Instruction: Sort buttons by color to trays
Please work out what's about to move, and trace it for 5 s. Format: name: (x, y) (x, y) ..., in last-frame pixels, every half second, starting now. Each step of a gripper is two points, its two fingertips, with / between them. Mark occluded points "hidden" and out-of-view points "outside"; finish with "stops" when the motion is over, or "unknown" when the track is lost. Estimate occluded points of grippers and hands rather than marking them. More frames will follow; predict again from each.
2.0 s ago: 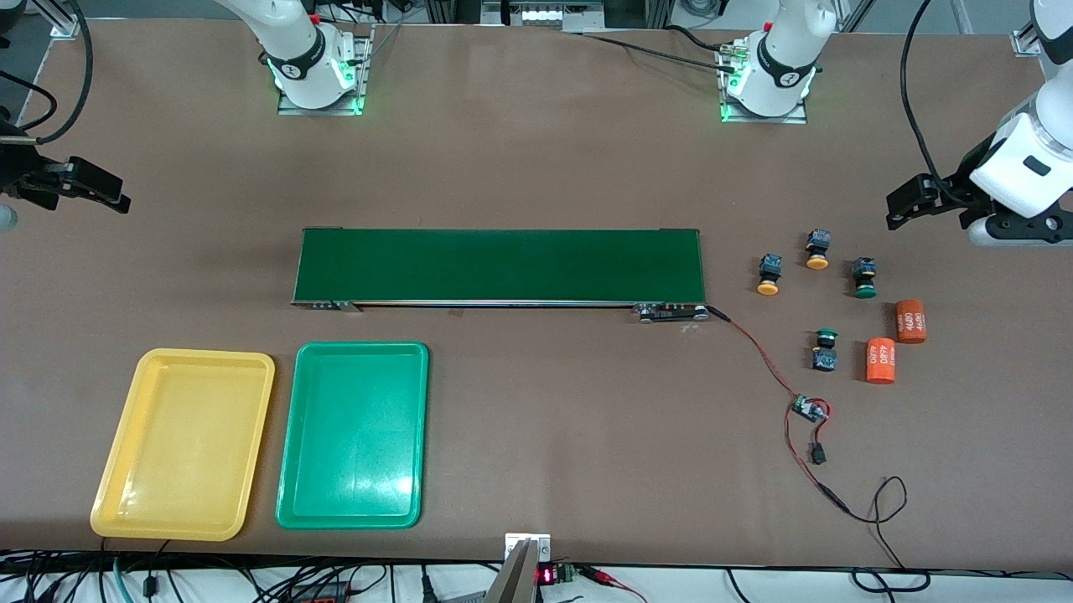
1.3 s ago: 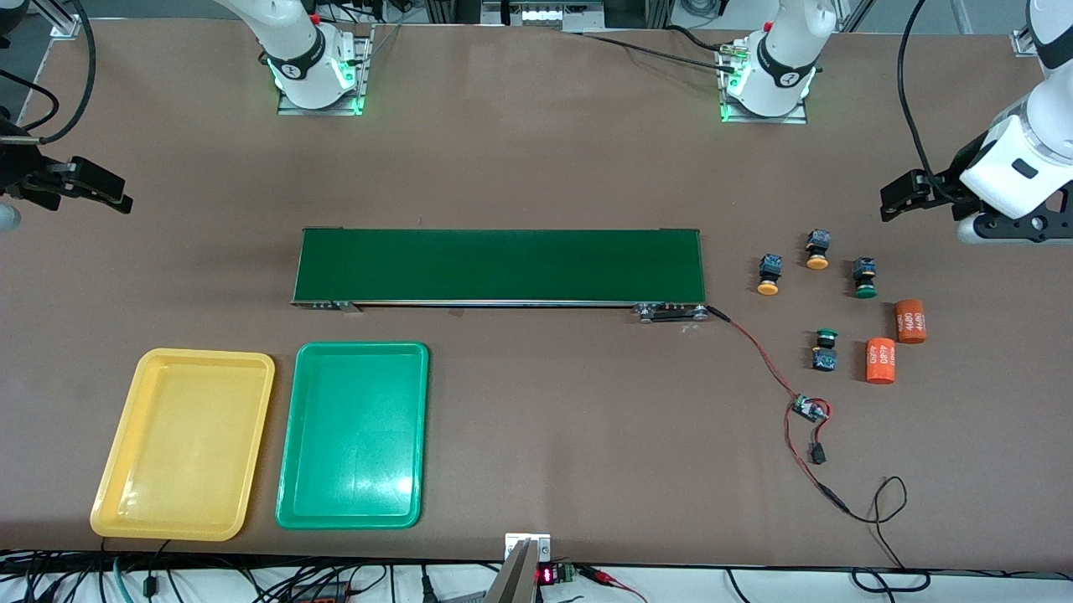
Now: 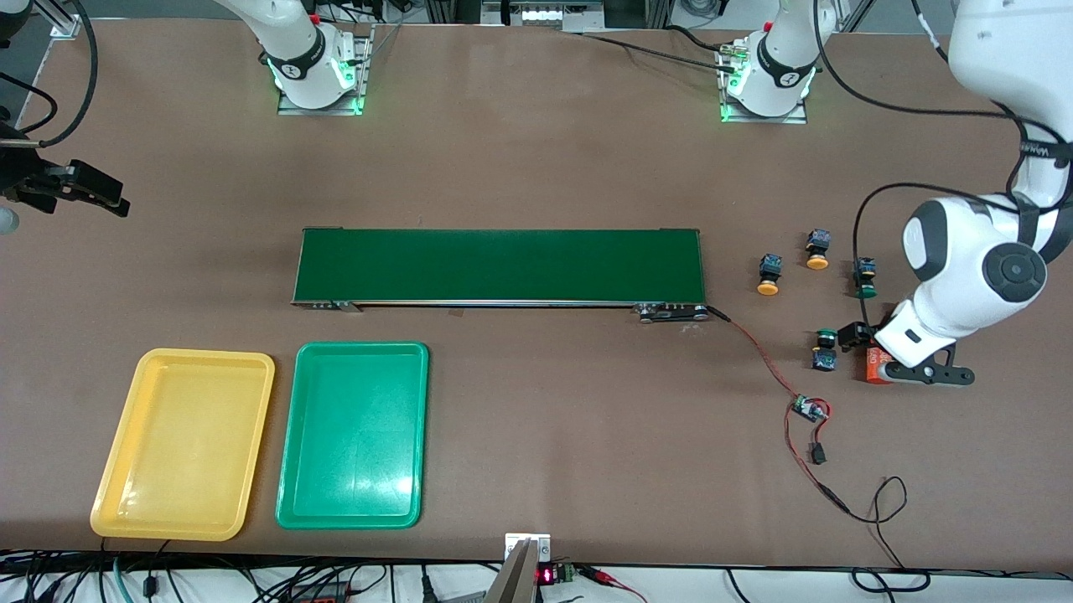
orange cylinder: (880, 360) (880, 360) (880, 360) (868, 355) hidden hidden (658, 271) (644, 255) (635, 254) (625, 259) (614, 260)
robot's left gripper: (845, 347)/(895, 351) (851, 361)/(898, 366) (859, 360)/(895, 364) (850, 357)/(875, 360) (743, 289)/(764, 301) (668, 259)/(677, 282) (658, 255)/(663, 287) (727, 274)/(749, 318) (814, 302)/(861, 327) (904, 323)/(953, 332) (894, 326)/(934, 331)

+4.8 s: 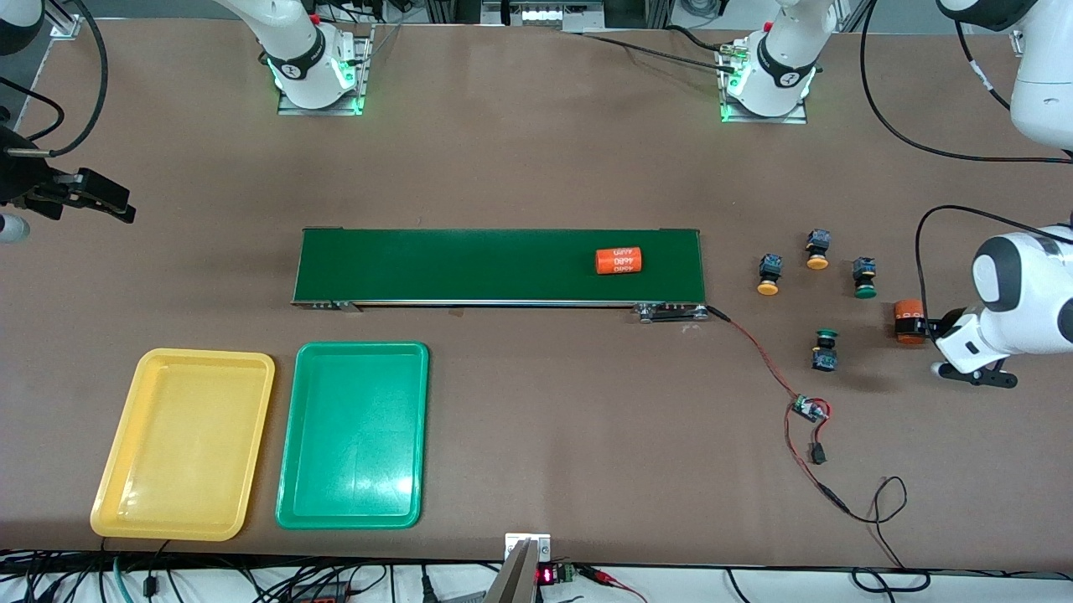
orange cylinder: (619, 260) (607, 261) (597, 261) (587, 261) (577, 261) (569, 261) (558, 261) (548, 261) (538, 261) (528, 261) (518, 261)
orange cylinder: (910, 320) (909, 318) (884, 300) hidden hidden hidden (644, 246) (640, 252) (631, 263) (622, 264) (611, 259)
robot's left gripper: (898, 330)/(943, 336) (893, 315)/(916, 318) (871, 293)/(895, 301) (751, 267)/(766, 287) (684, 259)/(690, 282) (665, 251)/(669, 281) (680, 241)/(699, 285) (733, 272)/(781, 301) (803, 310)/(854, 317) (803, 323)/(852, 329) (797, 346)/(843, 351)
robot's right gripper: (62, 214)/(129, 217) (63, 214)/(130, 217) (64, 214)/(131, 217) (64, 214)/(131, 217) (70, 218)/(136, 221) (96, 213)/(160, 214) (77, 194)/(144, 196) (61, 215)/(131, 218) (67, 223)/(137, 226) (70, 237)/(139, 239) (43, 233)/(115, 237)

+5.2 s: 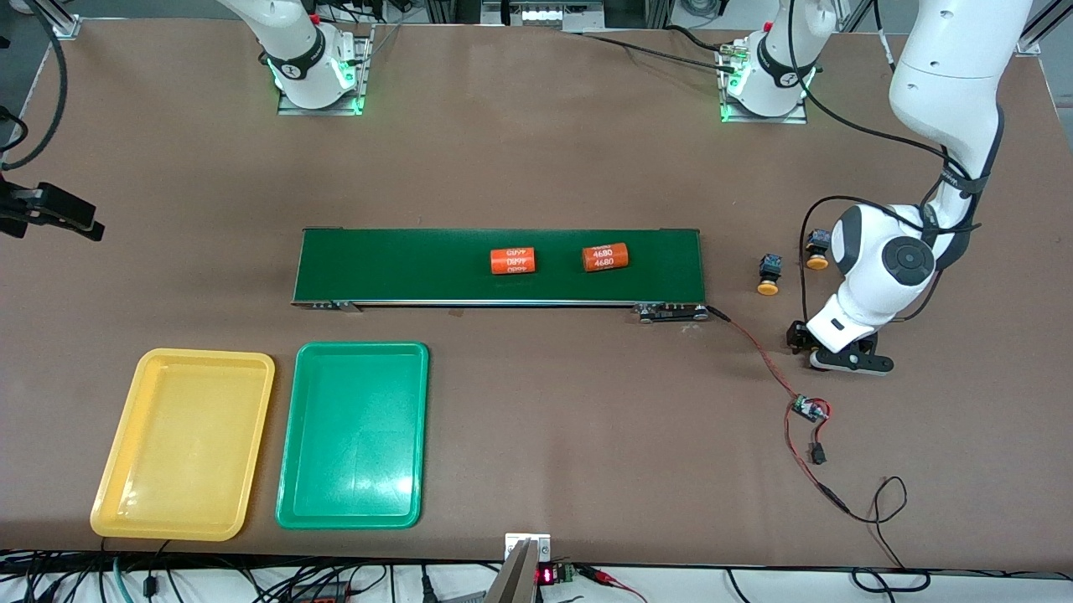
orange cylinder: (513, 261) (502, 261) (490, 261) (480, 261) (470, 261) (459, 261) (449, 261) (439, 261) (429, 260) (418, 260) (406, 260)
orange cylinder: (605, 256) (595, 260) (584, 260) (574, 260) (564, 260) (553, 260) (541, 260) (531, 260) (521, 260) (510, 260) (499, 260)
green push button: hidden hidden hidden hidden (650, 266) (643, 266) (632, 266) (622, 266) (611, 266) (601, 266) (589, 266)
green push button: hidden hidden (865, 278) (865, 278) (865, 278) hidden (865, 278) (865, 278) (868, 278) (849, 278) (766, 276)
robot's left gripper: (795, 351)/(833, 355) (808, 360)/(829, 362) (727, 307)/(748, 310) (654, 271)/(675, 271) (647, 276)/(694, 275) (761, 300)/(811, 297) (841, 276)/(889, 277) (846, 268)/(891, 270) (860, 266)/(880, 267) (854, 262)/(870, 263) (751, 262)/(767, 266)
robot's right gripper: (26, 231)/(97, 234) (34, 234)/(105, 234) (41, 234)/(111, 235) (38, 231)/(109, 230) (44, 233)/(114, 232) (51, 238)/(120, 237) stops

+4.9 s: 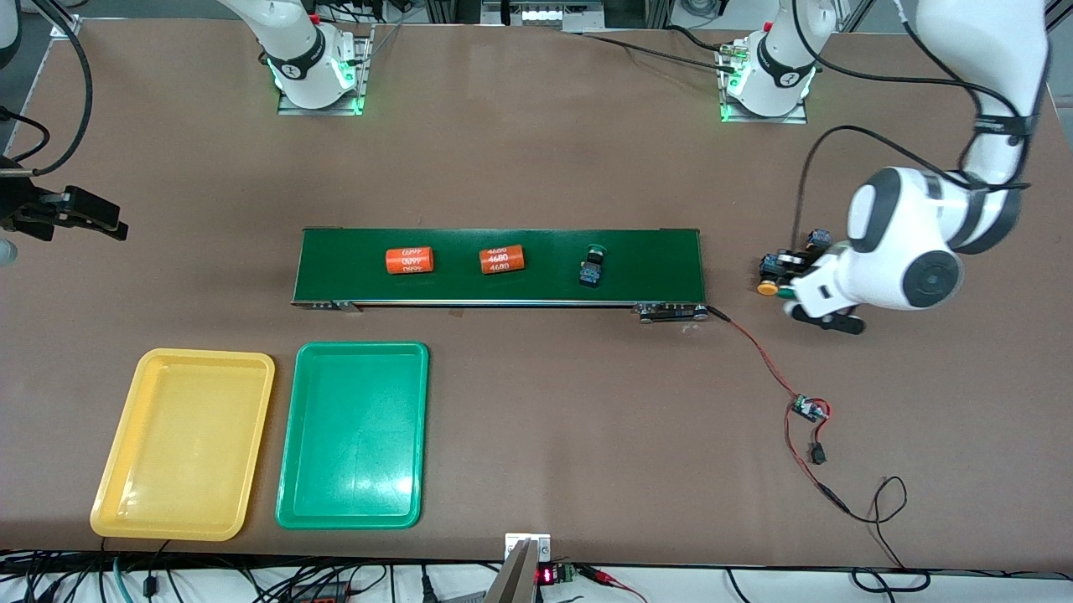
orange cylinder: (409, 260) (399, 260) (389, 260) (379, 260) (369, 260) (358, 260) (348, 260) (339, 260) (329, 260) (320, 260) (307, 260)
orange cylinder: (501, 260) (491, 260) (481, 260) (471, 260) (460, 260) (450, 260) (441, 260) (431, 260) (419, 260) (409, 260) (399, 260)
green push button: (592, 266) (581, 266) (572, 266) (562, 266) (551, 266) (541, 266) (531, 266) (521, 266) (510, 266) (500, 266) (488, 266)
green push button: (790, 276) (693, 276) (640, 271) (626, 268) (616, 268) (606, 268) (595, 268) (585, 268) (575, 268) (565, 268) (554, 268)
yellow push button: (770, 275) (770, 275) (770, 275) (770, 275) (770, 275) hidden hidden hidden (661, 273) (639, 268) (629, 268)
robot's left gripper: (780, 261)/(795, 265) (678, 269)/(693, 271) (629, 250)/(651, 254) (643, 260)/(687, 266) (762, 277)/(811, 279) (753, 265)/(795, 273) (760, 266)/(779, 270) (743, 258)/(762, 262) (653, 261)/(671, 266) (631, 256)/(661, 263) (718, 269)/(766, 276)
robot's right gripper: (54, 234)/(122, 234) (58, 235)/(126, 234) (58, 235)/(126, 234) (58, 235)/(126, 234) (57, 235)/(125, 234) (59, 235)/(127, 234) (57, 235)/(125, 234) (59, 236)/(126, 235) (129, 252)/(195, 247) (240, 264)/(300, 260) (364, 251)/(417, 258)

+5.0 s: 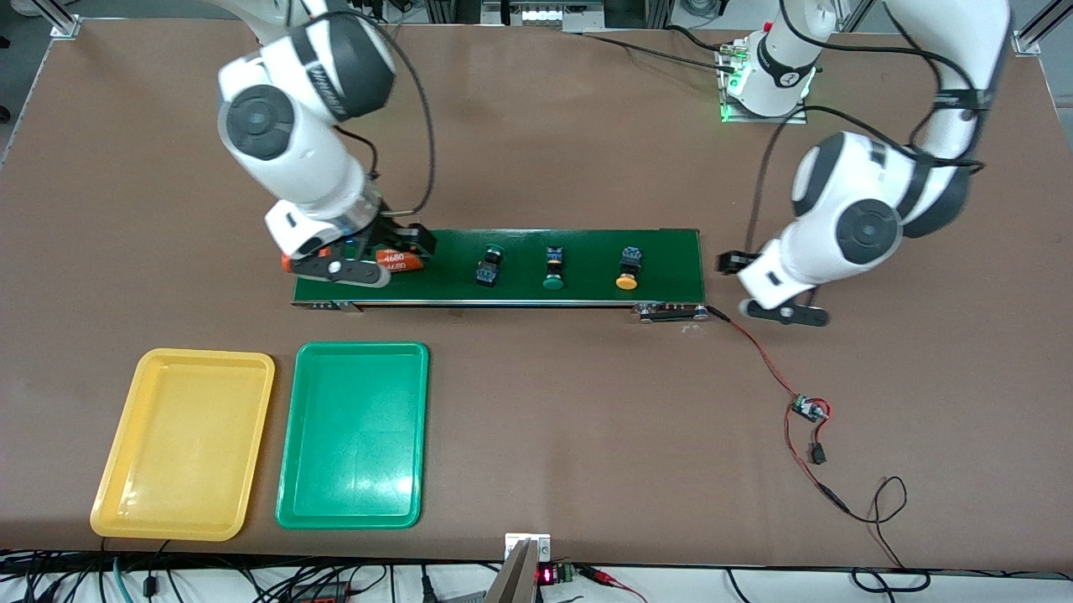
orange cylinder: (307, 260) (297, 260) (271, 281) (262, 294) (263, 298) (263, 298) hidden hidden (263, 298) stops
orange cylinder: (399, 260) hidden (379, 260) (368, 260) (358, 260) (349, 258) hidden hidden (318, 260) (308, 260) (298, 259)
green push button: (488, 266) (479, 266) (468, 266) (458, 268) hidden hidden hidden (339, 385) stops
green push button: (553, 268) (543, 268) (532, 268) (522, 268) (512, 268) (502, 268) (491, 268) (481, 268) (470, 268) (461, 268) (454, 268)
yellow push button: (629, 268) (619, 268) (608, 268) (597, 268) (586, 268) (576, 268) (566, 268) (557, 268) (546, 268) (536, 268) (526, 268)
yellow push button: hidden (818, 250) hidden hidden hidden (708, 265) (662, 271) (655, 270) (644, 270) (635, 270) (625, 270)
robot's left gripper: (725, 270)/(773, 276) (797, 242)/(845, 249) (801, 242)/(844, 251) (809, 240)/(826, 245) (785, 247)/(804, 253) (695, 252)/(714, 255) (653, 260)/(677, 265) (702, 259)/(750, 267) (804, 226)/(864, 232) (868, 202)/(935, 207) (887, 185)/(958, 188)
robot's right gripper: (369, 251)/(421, 258) (428, 246)/(473, 260) (434, 257)/(477, 272) (434, 265)/(471, 279) (435, 277)/(452, 284) (357, 340)/(376, 345) (328, 387)/(348, 387) (317, 403)/(345, 399) (318, 352)/(368, 349) (399, 275)/(446, 279) (412, 256)/(457, 261)

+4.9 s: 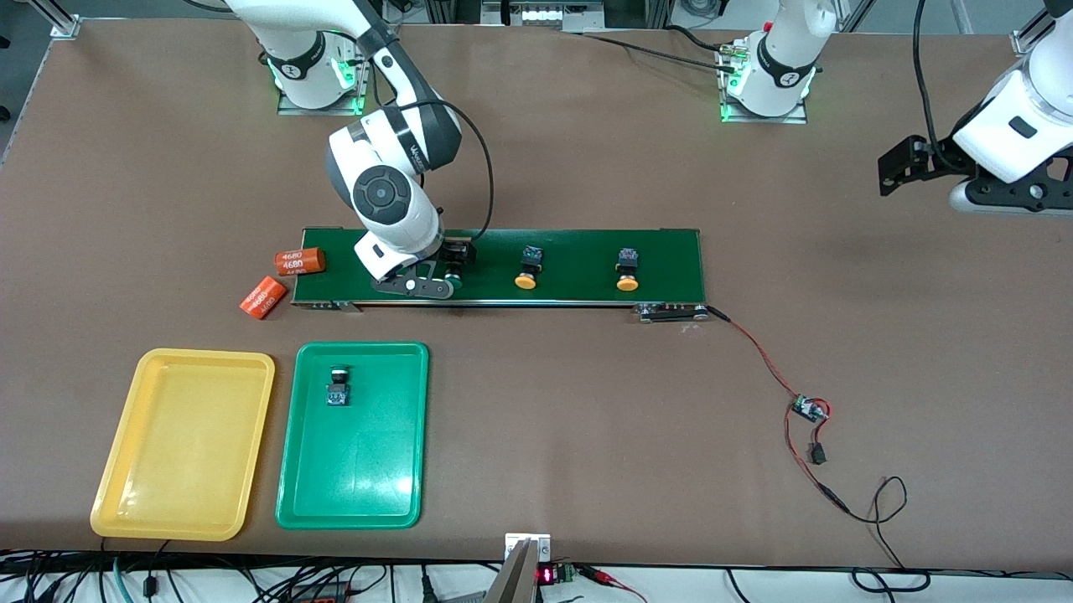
orange cylinder: (263, 298) (249, 295) (231, 292) (209, 290) (193, 288) (190, 288) (191, 288) stops
orange cylinder: (300, 261) (291, 253) (279, 247) (264, 244) (252, 240) stops
green push button: (454, 268) hidden hidden hidden hidden hidden (397, 395) stops
yellow push button: (528, 268) (519, 268) (509, 268) (498, 268) (490, 268) (480, 268) (469, 268) (459, 268) (449, 268) hidden (392, 307)
yellow push button: (627, 270) (618, 270) (608, 270) (597, 270) (589, 270) (579, 270) (568, 270) (558, 270) (548, 270) (539, 270) (529, 270)
robot's right gripper: (413, 256)/(459, 262) (410, 254)/(454, 260) (425, 260)/(441, 262) (398, 306)/(415, 307) (375, 365)/(392, 365) (380, 386)/(408, 385) (364, 352)/(411, 353) (405, 284)/(451, 290) (420, 257)/(463, 264) (428, 257)/(456, 262) (406, 285)/(425, 289)

